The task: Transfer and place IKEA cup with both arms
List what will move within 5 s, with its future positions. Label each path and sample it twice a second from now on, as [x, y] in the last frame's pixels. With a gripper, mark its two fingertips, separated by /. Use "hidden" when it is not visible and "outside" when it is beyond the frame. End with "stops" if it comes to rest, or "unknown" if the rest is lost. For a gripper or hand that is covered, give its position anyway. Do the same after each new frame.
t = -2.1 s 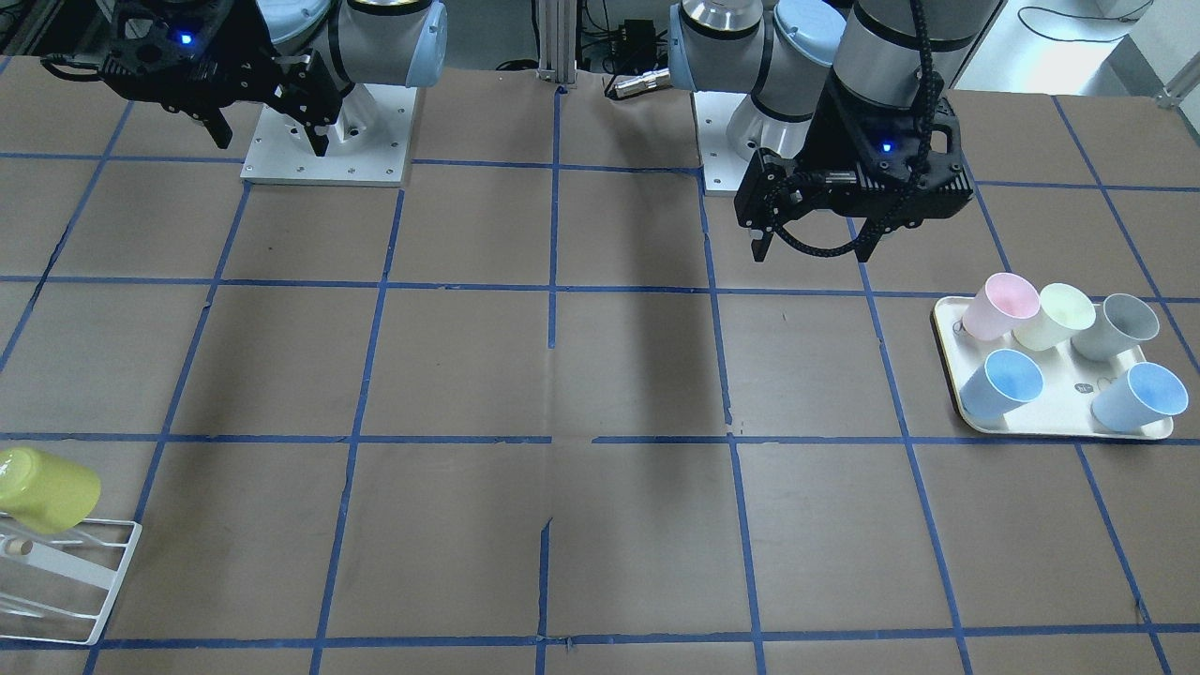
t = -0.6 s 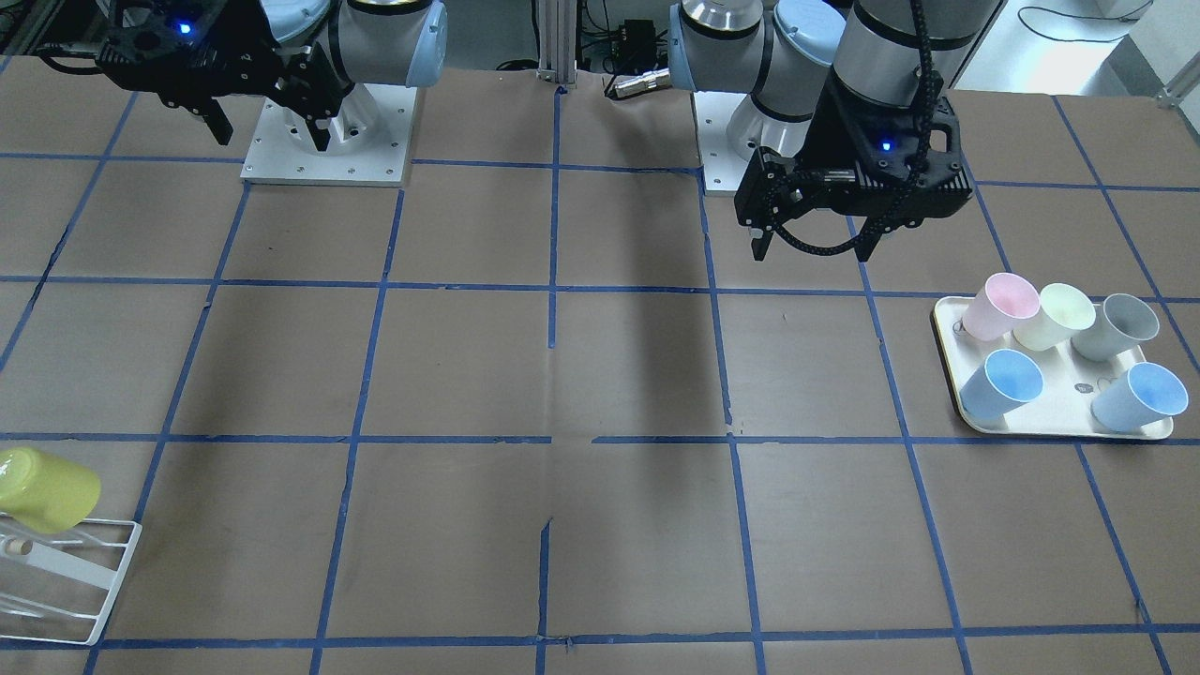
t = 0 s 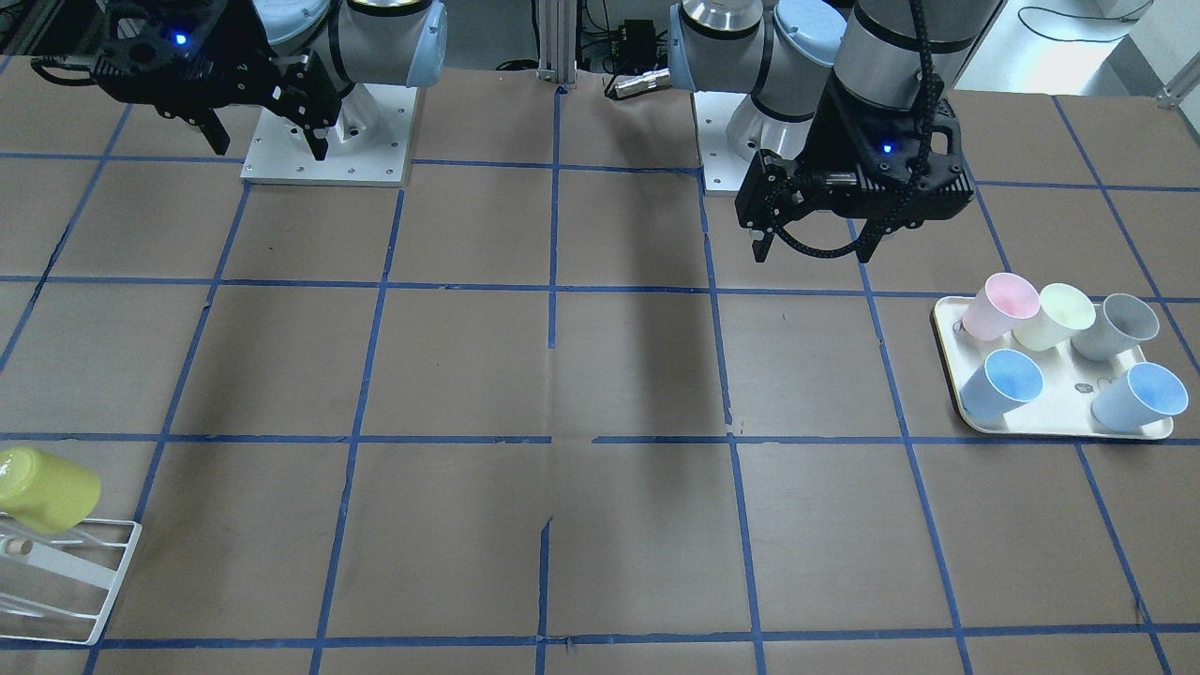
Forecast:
robot's right gripper: [316, 156]/[226, 150] [280, 213]/[187, 208] [182, 295]/[84, 294] [74, 365]/outside [47, 428]/outside [54, 451]/outside [67, 462]/outside [64, 467]/outside [60, 469]/outside [61, 480]/outside [65, 483]/outside

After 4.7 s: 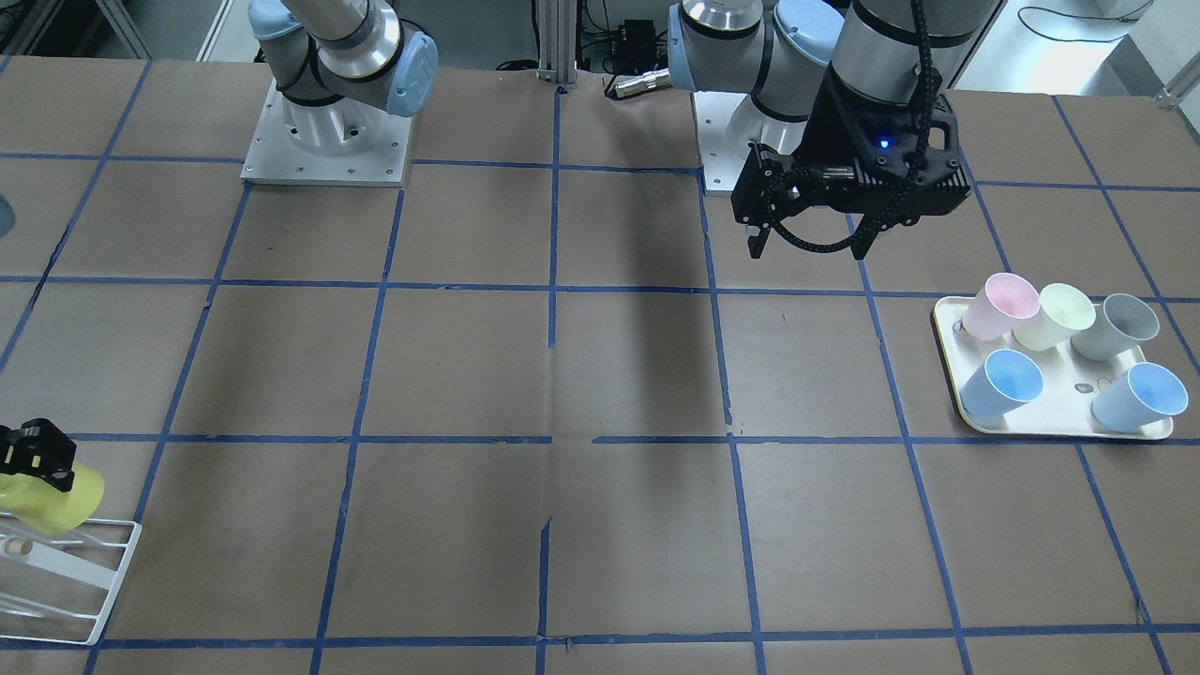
yellow plastic cup: [49, 491] [48, 491] [47, 491] [50, 491] [39, 490] [27, 488] [41, 464] [87, 409] [132, 354] [252, 288] [411, 216]
robot's left gripper: [851, 255]/[758, 253] [851, 256]/[759, 254] [851, 256]/[758, 254] [851, 255]/[758, 253] [853, 254]/[760, 252] [837, 260]/[749, 254] [827, 267]/[748, 257] [802, 269]/[739, 252] [727, 263]/[684, 230] [649, 263]/[633, 212] [629, 258]/[623, 202]
robot's right gripper: [65, 483]/outside [63, 482]/outside [70, 477]/outside [73, 476]/outside [71, 474]/[4, 484] [56, 470]/outside [15, 469]/outside outside [116, 329]/[42, 348] [290, 261]/[224, 276] [422, 191]/[374, 218]

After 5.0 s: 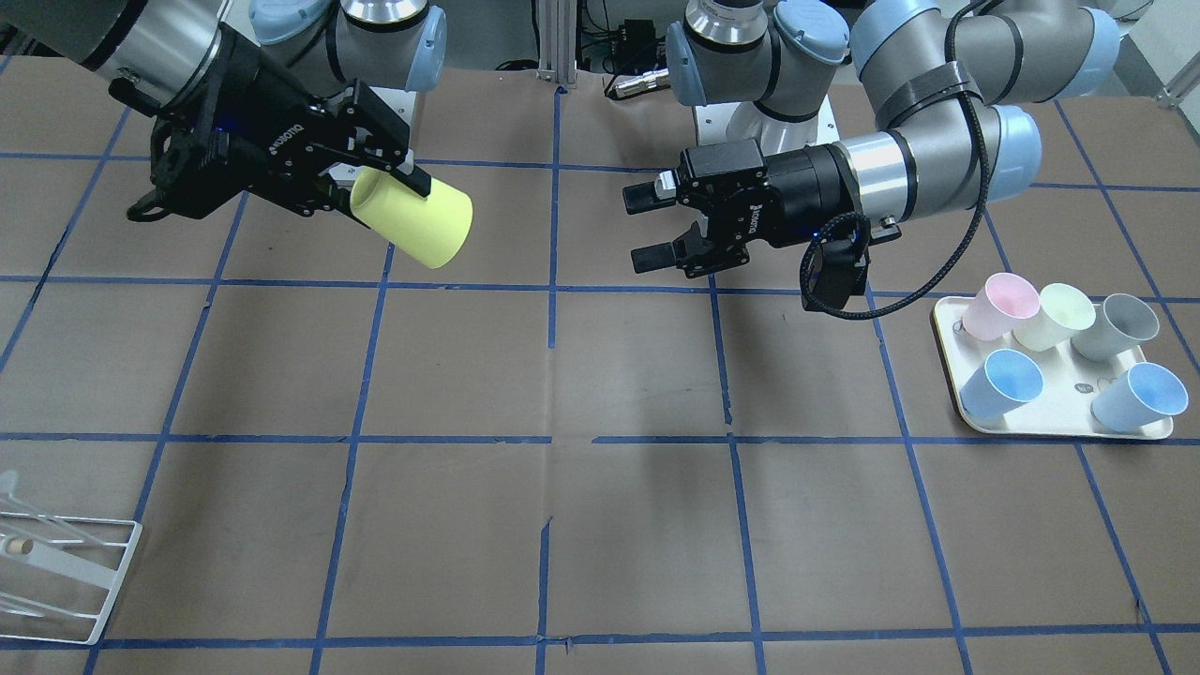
yellow plastic cup: [413, 216] [444, 207] [475, 198] [493, 194] [497, 195] [498, 192] [498, 190] [502, 190] [567, 236] [633, 283] [698, 329]
robot's left gripper: [629, 258]/[623, 202] [611, 239]/[608, 186] [588, 225]/[582, 165] [577, 211]/[568, 133] [542, 187]/[531, 104] [526, 171]/[518, 114] [517, 158]/[514, 139] [518, 156]/[517, 153] [524, 150]/[524, 148] [574, 220]/[573, 218] [687, 309]/[685, 308]
robot's right gripper: [424, 190]/[376, 218] [473, 165]/[451, 203] [479, 165]/[478, 201] [481, 173]/[482, 205] [486, 173]/[486, 201] [488, 169]/[488, 197] [488, 168]/[488, 196] [486, 169]/[487, 195] [470, 165]/[473, 198] [423, 185]/[415, 209] [387, 204]/[351, 211]

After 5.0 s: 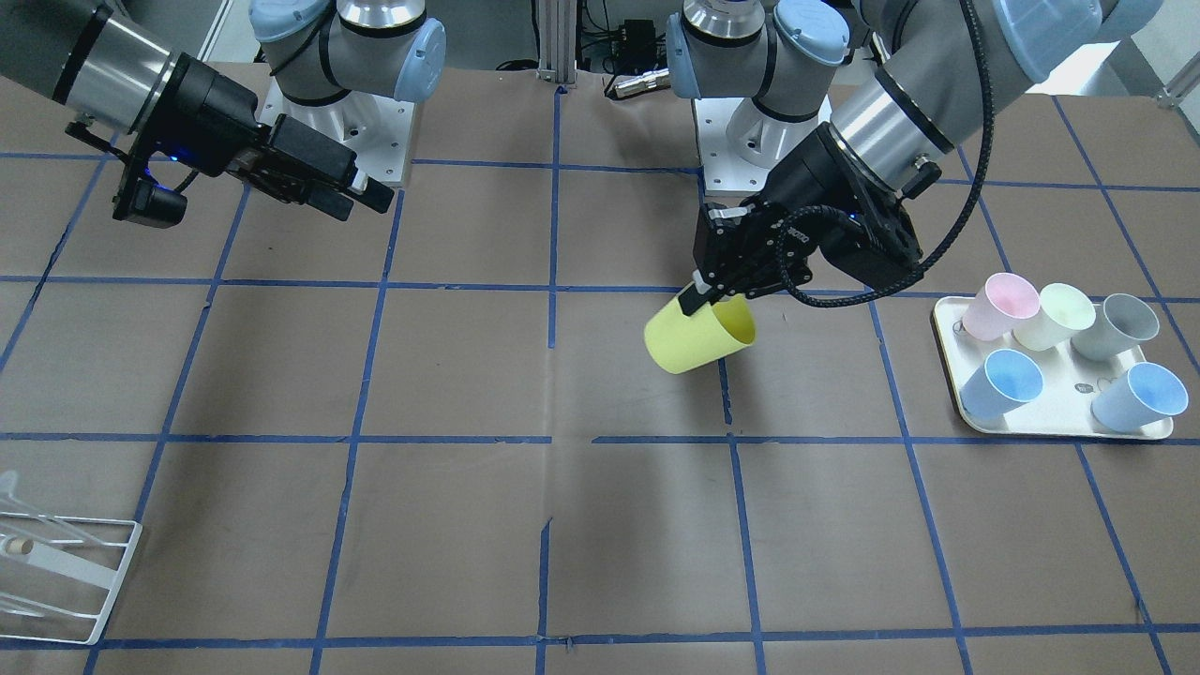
yellow plastic cup: [699, 330] [879, 347] [1026, 362] [1105, 373] [1110, 381] [1084, 385] [1076, 379] stops
robot's left gripper: [689, 309]/[687, 309] [849, 323]/[847, 322] [1013, 340]/[1010, 340] [1099, 349]/[1096, 349] [1086, 374]/[1084, 373] [1052, 380]/[1048, 379] [1086, 372]/[1044, 360] [1124, 346]/[1043, 323] [987, 280]/[897, 266] [851, 241]/[764, 237] [839, 239]/[753, 236]
robot's right gripper: [387, 204]/[350, 211] [355, 197]/[291, 189] [334, 179]/[256, 162] [325, 164]/[244, 145] [323, 159]/[239, 140] [328, 159]/[244, 143] [329, 172]/[243, 159] stops

